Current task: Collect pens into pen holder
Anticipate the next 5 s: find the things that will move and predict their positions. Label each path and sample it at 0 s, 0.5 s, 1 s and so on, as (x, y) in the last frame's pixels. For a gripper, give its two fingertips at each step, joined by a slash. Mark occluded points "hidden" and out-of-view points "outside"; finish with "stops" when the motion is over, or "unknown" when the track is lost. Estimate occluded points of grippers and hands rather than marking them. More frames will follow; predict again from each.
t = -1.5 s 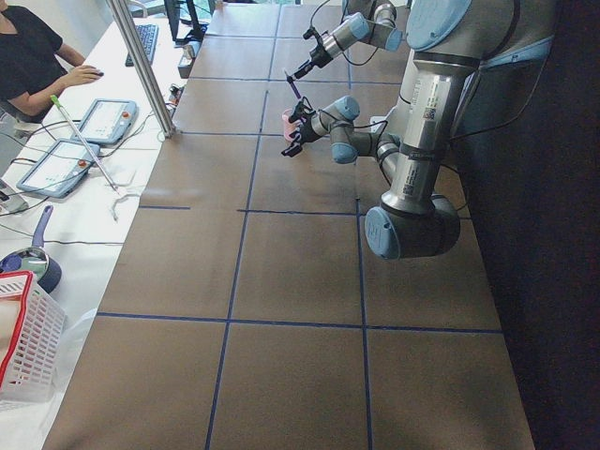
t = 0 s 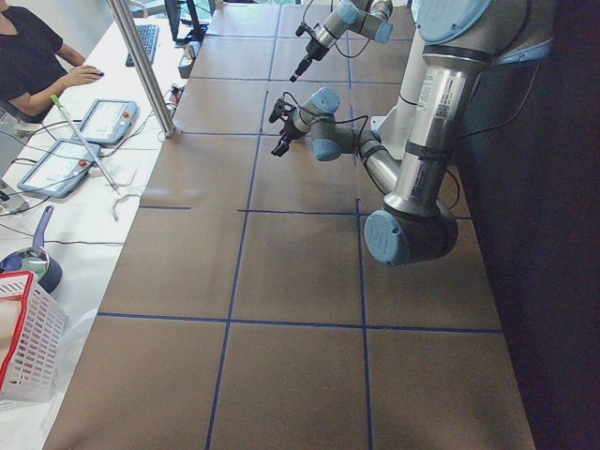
robot's left gripper: (273, 153)/(281, 135) (259, 172)/(269, 154) (251, 207)/(261, 188) (253, 247)/(261, 223) (268, 290)/(274, 261) (273, 297)/(279, 267) (278, 307)/(284, 276) (278, 310)/(284, 279) (275, 308)/(279, 276) stops
robot's right gripper: (290, 83)/(294, 77) (288, 62)/(289, 53) (289, 41)/(288, 32) (290, 15)/(289, 7) (301, 5)/outside (306, 4)/outside stops

